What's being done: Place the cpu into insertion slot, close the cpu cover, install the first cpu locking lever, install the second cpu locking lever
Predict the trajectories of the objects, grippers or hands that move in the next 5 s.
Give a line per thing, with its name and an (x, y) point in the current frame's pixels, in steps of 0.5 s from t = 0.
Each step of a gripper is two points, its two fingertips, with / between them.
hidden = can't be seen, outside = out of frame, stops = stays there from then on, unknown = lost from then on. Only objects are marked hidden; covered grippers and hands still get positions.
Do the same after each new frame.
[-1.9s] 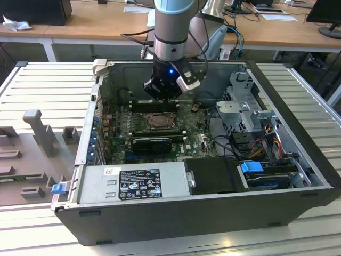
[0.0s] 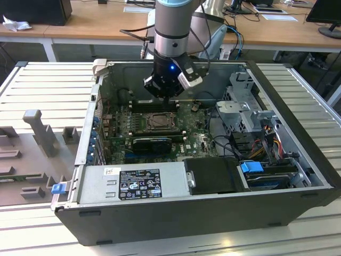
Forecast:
gripper: (165, 108)/(165, 108) (165, 104)/(165, 104) (166, 107)/(166, 107) (166, 109)/(166, 110) (167, 109)/(166, 109) (167, 113)/(167, 113) (166, 119)/(166, 119) (160, 124)/(160, 124) (156, 124)/(155, 124) (155, 126)/(154, 126) (153, 127)/(153, 127)

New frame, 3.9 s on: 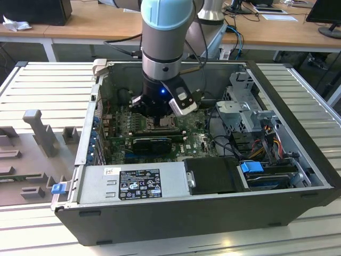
gripper: (157, 124)/(156, 124) (155, 126)/(154, 126) (154, 127)/(153, 127) (151, 127)/(151, 127) (150, 129)/(150, 129) (148, 131)/(148, 131) (147, 132)/(147, 132) (147, 132)/(147, 132) (147, 131)/(147, 131) (146, 130)/(146, 130) (145, 129)/(145, 129)

